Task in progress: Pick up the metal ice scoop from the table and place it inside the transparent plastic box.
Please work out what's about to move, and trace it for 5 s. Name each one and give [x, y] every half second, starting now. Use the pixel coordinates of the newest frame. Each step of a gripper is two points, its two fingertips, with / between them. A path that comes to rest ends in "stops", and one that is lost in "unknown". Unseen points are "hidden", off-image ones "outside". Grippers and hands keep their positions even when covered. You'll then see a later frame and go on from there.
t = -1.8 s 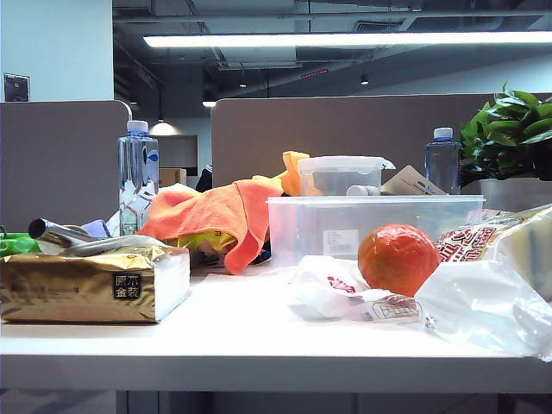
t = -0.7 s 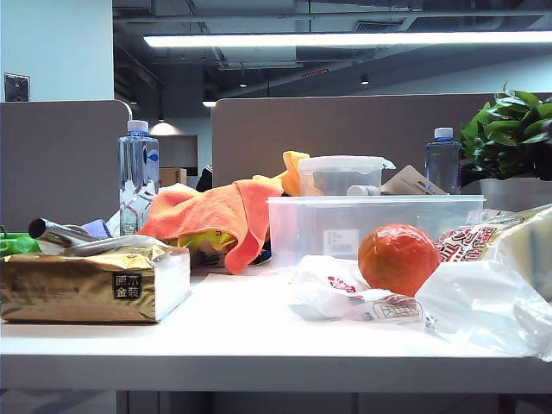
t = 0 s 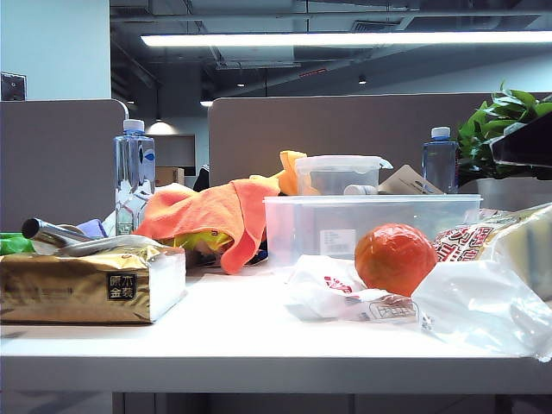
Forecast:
metal ice scoop: [129, 252] [129, 252] [129, 252] [129, 252] [129, 252] [129, 252] [130, 250] [135, 228] [154, 193] [194, 142] [286, 110]
left gripper: outside outside outside [17, 235]/[85, 222] [41, 231]/[87, 225] [49, 241]/[81, 240] [53, 246]/[73, 247] [58, 192]/[78, 190] [75, 124]/[94, 118] [114, 61]/[131, 52] [205, 39]/[223, 28]

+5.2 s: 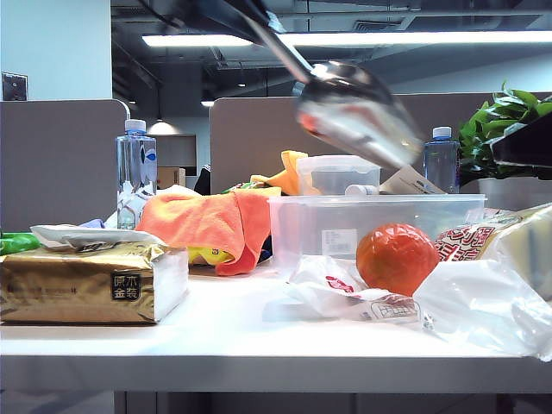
metal ice scoop: [348, 105] [379, 185] [391, 240] [389, 239] [389, 239] [389, 239] [391, 239] [400, 239] [407, 239] stops
orange towel: [212, 225] [212, 225] [212, 225] [212, 225] [212, 225] [212, 225] [215, 225] [226, 226] [233, 225] stops
left gripper: [266, 46]/[283, 33] [306, 141]/[318, 132] [305, 172]/[343, 150] [285, 103]/[323, 92] outside outside outside outside outside outside outside

